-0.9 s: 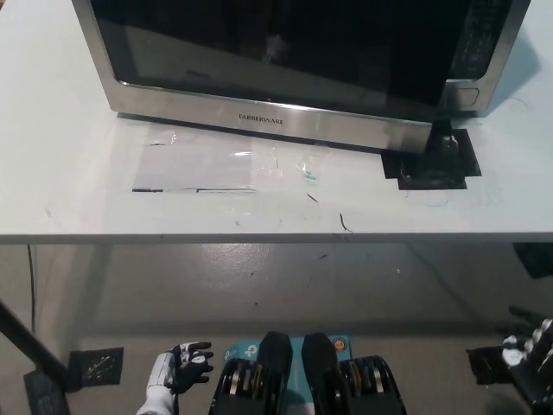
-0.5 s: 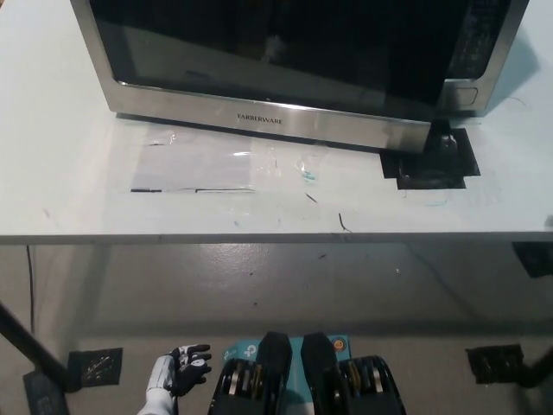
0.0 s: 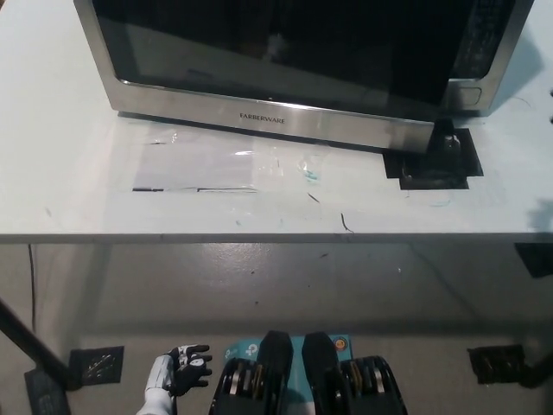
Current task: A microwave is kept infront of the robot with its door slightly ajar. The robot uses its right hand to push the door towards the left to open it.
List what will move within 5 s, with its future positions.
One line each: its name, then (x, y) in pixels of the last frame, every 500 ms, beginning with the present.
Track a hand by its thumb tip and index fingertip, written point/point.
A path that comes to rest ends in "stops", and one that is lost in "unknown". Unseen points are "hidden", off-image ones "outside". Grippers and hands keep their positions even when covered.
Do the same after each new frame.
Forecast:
microwave door with steel frame: (275, 62) (275, 62) (274, 62) (266, 70) (253, 93) (231, 131) (132, 167) (66, 177) (49, 151) (51, 142) (50, 162)
left robot hand: (211, 358)/(208, 348) (213, 357)/(209, 347) (213, 354)/(210, 343) (213, 353)/(210, 342) (214, 353)/(211, 341) (212, 351)/(210, 340) (212, 349)/(210, 339) (211, 351)/(209, 342) (212, 349)/(210, 340) (214, 346)/(211, 336) (214, 344)/(212, 334)
right robot hand: (551, 118)/(550, 92) (509, 104)/(524, 53) (470, 93)/(481, 64) (442, 89)/(449, 70) (418, 128)/(423, 95) (369, 233)/(375, 173) (333, 273)/(325, 244) (372, 304)/(361, 278) (456, 333)/(451, 305) (475, 361)/(474, 339) (477, 358)/(478, 338)

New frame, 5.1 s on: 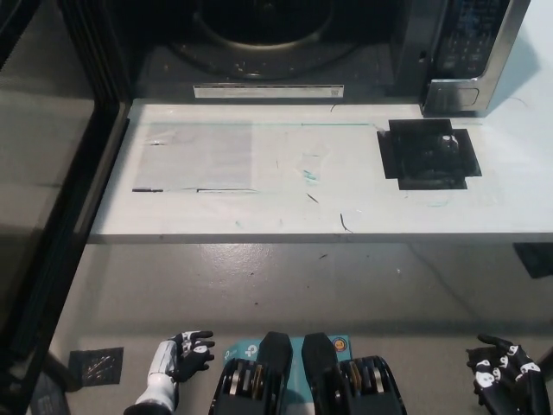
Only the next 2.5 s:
left robot hand: (214, 343)/(213, 334) (215, 344)/(213, 335) (215, 341)/(213, 331) (216, 334)/(215, 325) stops
right robot hand: (478, 357)/(479, 337) (481, 358)/(480, 338) (486, 349)/(482, 333) (491, 340)/(483, 325) (493, 339)/(486, 323) (493, 338)/(486, 321)

